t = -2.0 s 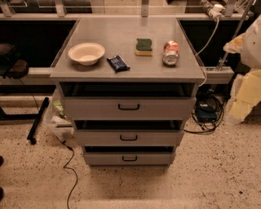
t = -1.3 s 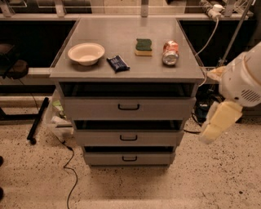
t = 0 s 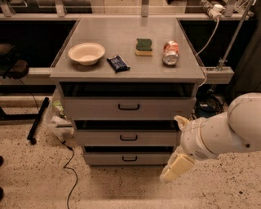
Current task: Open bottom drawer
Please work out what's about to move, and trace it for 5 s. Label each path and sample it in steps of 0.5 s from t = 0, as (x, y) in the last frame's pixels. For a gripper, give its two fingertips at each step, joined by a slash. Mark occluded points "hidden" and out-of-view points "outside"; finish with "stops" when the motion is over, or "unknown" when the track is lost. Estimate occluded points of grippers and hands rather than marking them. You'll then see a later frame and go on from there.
robot gripper with yellow fingers: (175, 118)/(164, 180) (177, 126)/(163, 181) (175, 138)/(162, 185) (170, 143)/(156, 186) (165, 148)/(150, 188) (167, 150)/(156, 186) (169, 151)/(159, 183) (166, 148)/(156, 179) (162, 147)/(153, 176) (161, 146)/(153, 175) (160, 146)/(152, 174)

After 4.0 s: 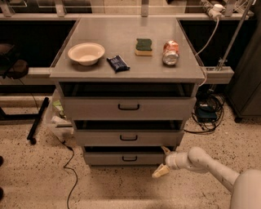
robot gripper with yellow fingers: (162, 147)/(153, 176) (161, 146)/(153, 175) (160, 146)/(152, 174) (159, 146)/(152, 174) (157, 147)/(151, 172) (156, 149)/(152, 167) (155, 154)/(153, 165) (154, 157)/(153, 165) (155, 151)/(152, 165) (159, 148)/(154, 175) (161, 152)/(158, 182)

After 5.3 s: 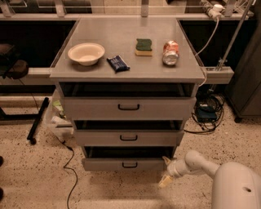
grey drawer with black handle: (129, 159) (129, 162) (129, 163) (129, 165) stops
robot gripper with yellow fingers: (163, 157)/(160, 186) (163, 162)/(160, 182) (162, 165)/(161, 175) (160, 176)/(160, 178) (160, 178)/(160, 181) (159, 179)/(159, 182) (157, 176)/(158, 179) (157, 168)/(157, 171) (156, 164)/(156, 167) (155, 163)/(155, 165) (154, 162)/(155, 165)

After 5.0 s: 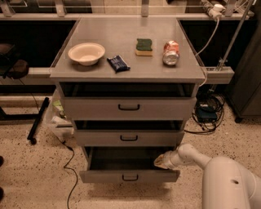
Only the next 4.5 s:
grey drawer with black handle: (130, 165) (130, 166) (130, 167) (130, 173) (130, 176) stops
robot gripper with yellow fingers: (154, 162)/(155, 165) (156, 163)/(156, 167) (159, 162)/(158, 171) (162, 157)/(160, 182) (166, 159)/(164, 189) (168, 163)/(167, 197) (170, 164)/(168, 199) (173, 163)/(170, 198) (179, 160)/(175, 196) (184, 158)/(179, 194)

